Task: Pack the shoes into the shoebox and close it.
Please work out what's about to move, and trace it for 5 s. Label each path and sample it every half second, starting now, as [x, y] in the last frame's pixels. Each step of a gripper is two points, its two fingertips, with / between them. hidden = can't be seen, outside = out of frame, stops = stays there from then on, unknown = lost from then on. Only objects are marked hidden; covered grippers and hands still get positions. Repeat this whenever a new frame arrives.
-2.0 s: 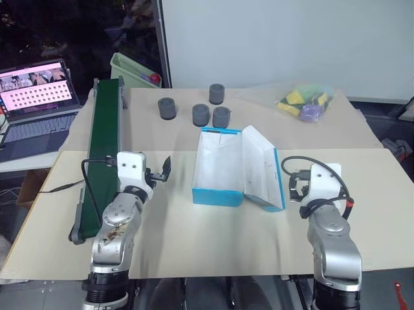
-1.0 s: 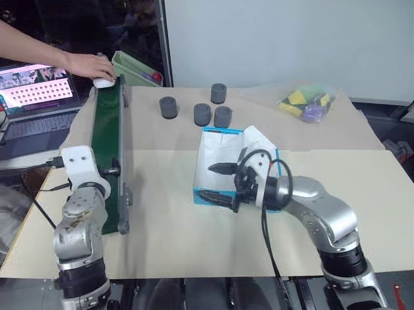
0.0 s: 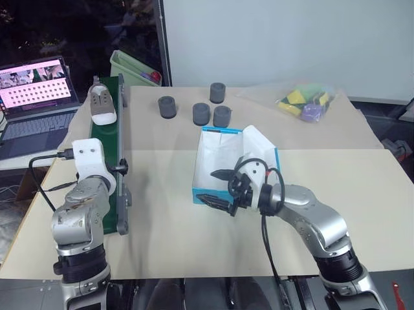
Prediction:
grey shoe with white sole: [102, 104] [101, 126] [99, 148] [100, 156] [97, 160] [125, 116] [174, 127] [196, 131] [197, 131] [198, 130] [221, 134]
left gripper: [124, 159]/[85, 155] [118, 154]/[80, 150] [118, 156]/[82, 152] [115, 161]/[88, 157] [110, 161]/[89, 157] [138, 124]/[119, 122] [180, 134]/[166, 134] [200, 138]/[187, 138] [203, 139]/[191, 139] [206, 140]/[194, 139] [207, 147]/[193, 143]
right gripper: [196, 196]/[210, 174] [196, 194]/[210, 174] [195, 193]/[209, 172] [195, 191]/[211, 170] [197, 188]/[213, 168] [195, 179]/[212, 162] [206, 142]/[218, 147] [205, 128]/[216, 141] [198, 127]/[208, 139] [193, 126]/[202, 138] [216, 128]/[222, 136]

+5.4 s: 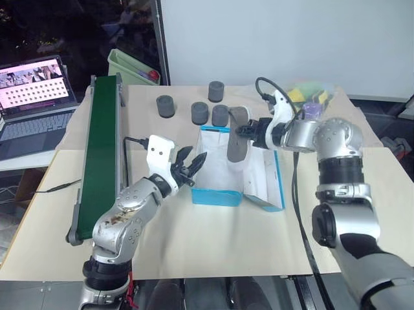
grey shoe with white sole: [239, 138] [233, 161] [233, 165] [225, 167] stops
grey shoe with white sole: hidden hidden hidden hidden hidden [107, 77] [106, 89] [105, 106] [103, 126] [107, 135] [120, 125]
blue shoebox with hinged lid: [236, 168] [243, 167] [246, 166] [240, 167] stops
left gripper: [207, 152]/[193, 147] [213, 160]/[200, 152] [215, 161]/[202, 153] [217, 158]/[204, 149] [169, 143]/[155, 138] [117, 148]/[92, 148] [113, 156]/[76, 156] [117, 163]/[78, 161] [118, 166]/[80, 162] [123, 163]/[88, 159] [133, 149]/[104, 146]
right gripper: [235, 130]/[239, 134] [229, 157]/[233, 156] [221, 160]/[227, 162] [216, 141]/[222, 145] [198, 133]/[217, 128] [187, 172]/[201, 151] [180, 191]/[192, 164] [179, 190]/[191, 165] [179, 189]/[192, 165] [180, 181]/[193, 164] [181, 162]/[195, 160]

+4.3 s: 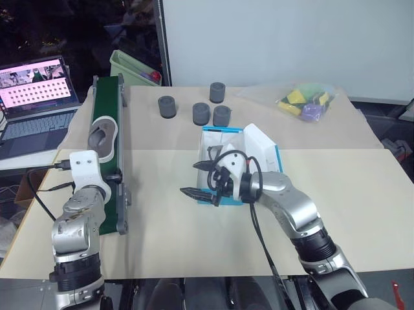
grey shoe with white sole: [102, 139] [115, 129] [128, 119] [165, 117] [190, 121] [192, 121] [209, 115] [221, 133] [211, 160] [209, 161] [216, 158]
left gripper: [119, 169]/[82, 165] [129, 155]/[98, 151] [138, 141]/[114, 138] [172, 142]/[148, 135] [195, 146]/[170, 137] [198, 147]/[171, 138] [205, 153]/[176, 141] [206, 162]/[181, 149] [207, 165]/[182, 150] [208, 166]/[185, 149] [212, 164]/[190, 146]
right gripper: [180, 189]/[193, 165] [181, 170]/[194, 162] [182, 150]/[196, 158] [184, 134]/[198, 147] [187, 122]/[198, 138] [190, 123]/[199, 132] [209, 116]/[215, 123] [221, 135]/[226, 138] [210, 164]/[215, 161] [206, 163]/[211, 161] [209, 155]/[215, 156]

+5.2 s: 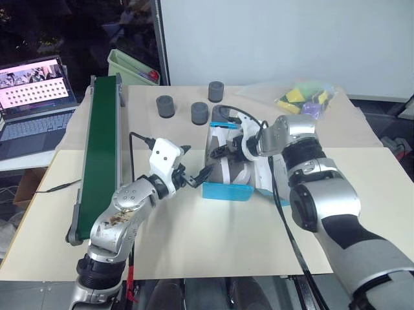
grey shoe with white sole: [234, 162] [234, 162] [234, 162] [235, 179] [227, 178] [220, 170] stops
grey shoe with white sole: [219, 157] [218, 158] [217, 157] [216, 181] [210, 181] [197, 163] [198, 163] [196, 163] [195, 163] [198, 166] [199, 167]
blue shoebox with hinged lid: [246, 163] [245, 163] [244, 162] [235, 174] [228, 176] [226, 169] stops
left gripper: [214, 164]/[191, 146] [214, 167]/[192, 149] [217, 169]/[193, 152] [217, 176]/[195, 157] [217, 176]/[195, 158] [219, 173]/[196, 154] [216, 170]/[194, 152] [213, 169]/[191, 151] [211, 169]/[188, 151] [212, 175]/[189, 157] [212, 177]/[190, 159]
right gripper: [210, 154]/[215, 156] [211, 159]/[217, 159] [214, 160]/[219, 160] [216, 186]/[221, 182] [204, 190]/[210, 185] [190, 165]/[196, 166] [202, 151]/[208, 153] [195, 121]/[202, 126] [195, 122]/[201, 127] [188, 143]/[194, 148] [184, 153]/[191, 157]

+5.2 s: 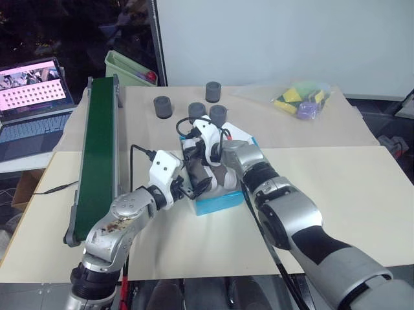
blue shoebox with hinged lid: [228, 168] [229, 168] [229, 168] [229, 168] [230, 168] [233, 164] [233, 158] [222, 154] [214, 167] stops
left gripper: [212, 177]/[190, 159] [207, 175]/[185, 155] [203, 180]/[181, 159] [199, 184]/[179, 162] [198, 183]/[177, 161] [201, 180]/[179, 159] [201, 179]/[179, 159] [197, 178]/[173, 159] [196, 175]/[171, 156] [194, 175]/[170, 155] [191, 173]/[166, 155]
right gripper: [184, 152]/[191, 157] [211, 178]/[220, 177] [243, 212]/[255, 204] [258, 228]/[272, 215] [252, 200]/[268, 188] [255, 183]/[272, 175] [258, 175]/[274, 167] [244, 162]/[259, 152] [193, 160]/[212, 148] [178, 171]/[197, 158] [192, 159]/[212, 149]

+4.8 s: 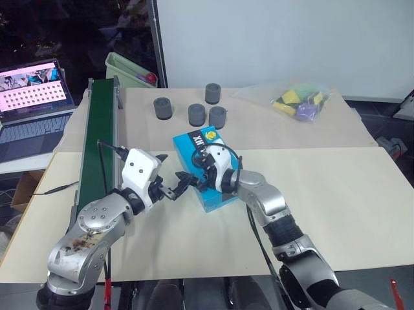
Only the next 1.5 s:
left gripper: [193, 174]/[168, 155] [190, 170]/[164, 154] [179, 163]/[152, 150] [171, 158]/[144, 148]
right gripper: [175, 173]/[195, 160] [217, 139]/[237, 133] [245, 144]/[266, 139] [259, 154]/[282, 147]

